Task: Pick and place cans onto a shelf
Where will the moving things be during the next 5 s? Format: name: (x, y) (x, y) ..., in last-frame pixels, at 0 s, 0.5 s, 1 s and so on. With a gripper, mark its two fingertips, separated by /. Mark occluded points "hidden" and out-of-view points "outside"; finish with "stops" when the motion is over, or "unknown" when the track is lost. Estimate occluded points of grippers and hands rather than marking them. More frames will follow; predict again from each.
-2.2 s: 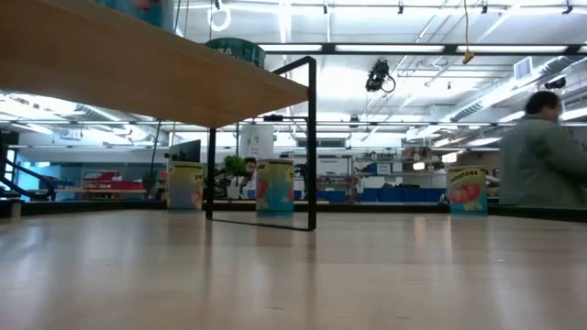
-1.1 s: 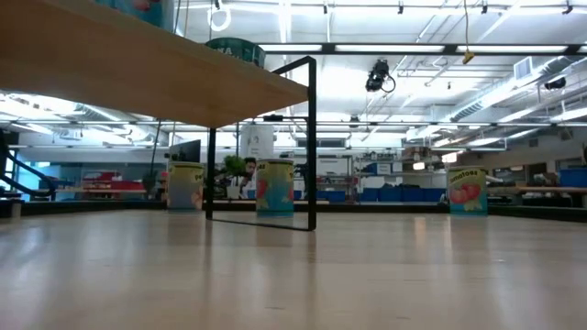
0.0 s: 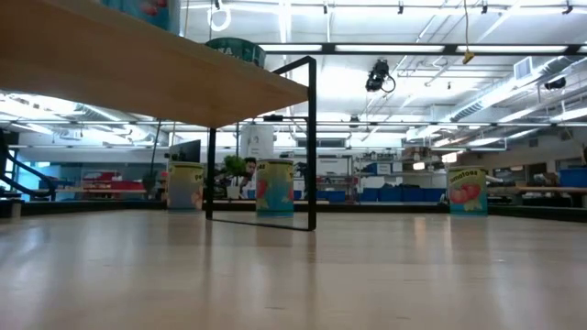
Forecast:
robot's right gripper: outside outside outside/(530, 47) outside outside outside outside outside outside outside outside

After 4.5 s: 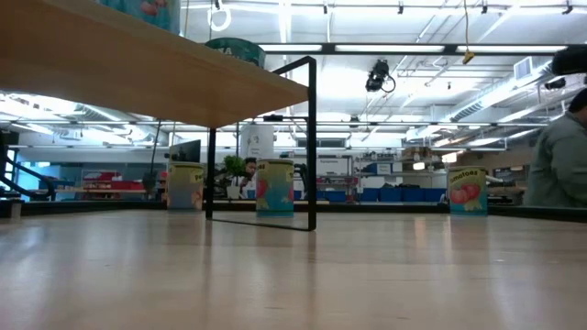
carrots can: hidden hidden hidden hidden hidden (381, 57) (345, 121) (351, 155) stops
robot's right gripper: outside outside outside outside outside/(530, 106) outside/(309, 15) (321, 92)/(271, 131) outside/(285, 51) outside outside/(436, 14) outside/(439, 22)

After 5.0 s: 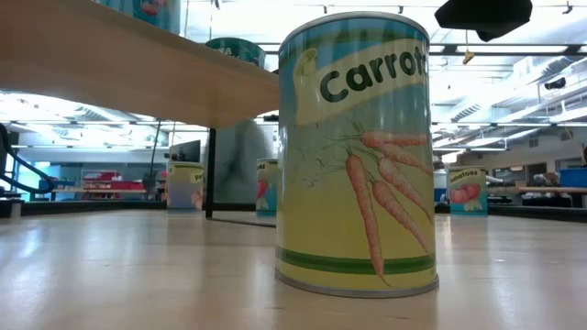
robot's left gripper: outside outside (323, 9)/outside (313, 42)/outside outside (338, 36)/outside (321, 98)/(382, 46) (322, 106)/(384, 59) (329, 165)/(398, 147) (320, 43)/outside outside
robot's right gripper: outside/(439, 22) outside/(441, 28) outside/(443, 31) outside/(446, 30) outside/(445, 29) outside/(448, 34) outside/(450, 33) outside/(450, 33) outside/(456, 32) outside/(453, 31) outside/(425, 45)

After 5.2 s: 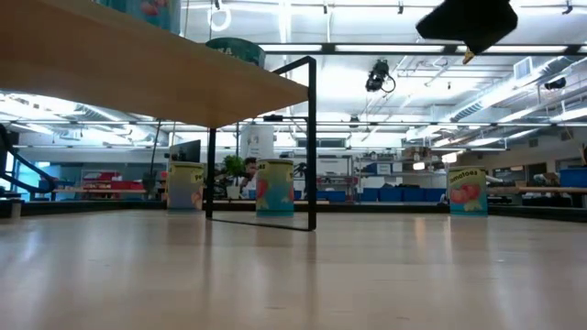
robot's left gripper: outside outside (14, 5)/outside (3, 14)/outside outside outside outside (179, 38)/(201, 38) (187, 116)/(212, 118) (188, 150)/(217, 151) (176, 135)/(210, 133)
robot's right gripper: outside/(420, 33) outside/(408, 1) outside outside/(384, 3) outside/(383, 2) (380, 22)/(379, 58) (367, 110)/(379, 118) (367, 115)/(374, 124) (375, 112)/(376, 127) (368, 118)/(369, 126) (367, 85)/(377, 95)

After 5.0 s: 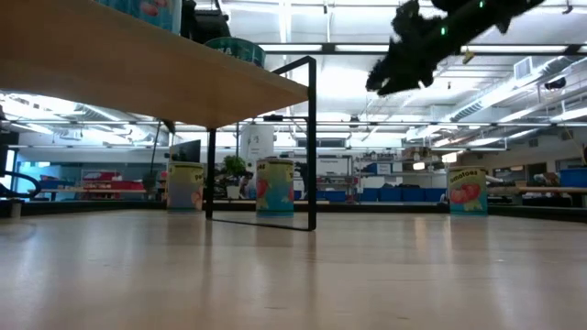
peaches can: (185, 186) (185, 186) (185, 186) (186, 186) (189, 186) (192, 186) (194, 186) (198, 179) (205, 162) (212, 98) (225, 8)
robot's left gripper: (176, 135)/(210, 133) (186, 140)/(220, 133) (176, 144)/(211, 139) (170, 165)/(206, 165) (170, 168)/(206, 167) (180, 165)/(215, 163) (179, 171)/(214, 169) (180, 178)/(216, 177) (183, 181)/(214, 181) (199, 96)/(226, 90) outside
robot's right gripper: (367, 85)/(377, 95) (362, 56)/(375, 76) (364, 65)/(379, 81) (367, 65)/(381, 81) (368, 67)/(383, 82) (368, 67)/(383, 83) (368, 67)/(383, 83) (368, 66)/(383, 83) (367, 66)/(382, 83) (364, 61)/(374, 78) (360, 53)/(371, 71)

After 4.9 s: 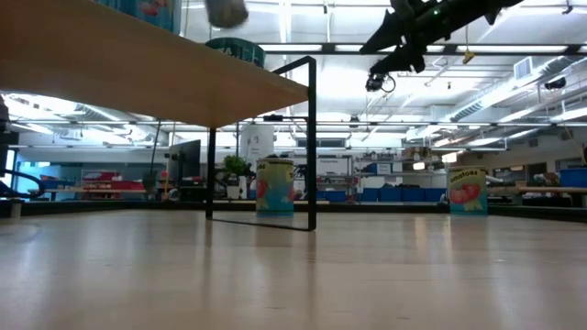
robot's left gripper: (214, 5)/outside outside outside outside outside outside outside outside outside outside outside
robot's right gripper: (360, 52)/(370, 70) (356, 46)/(370, 68) (355, 41)/(367, 65) (355, 40)/(366, 65) (354, 36)/(366, 64) (353, 32)/(365, 63) (353, 25)/(363, 58) (352, 17)/(361, 52) (352, 16)/(360, 50) (351, 10)/(358, 45) (352, 11)/(357, 44)

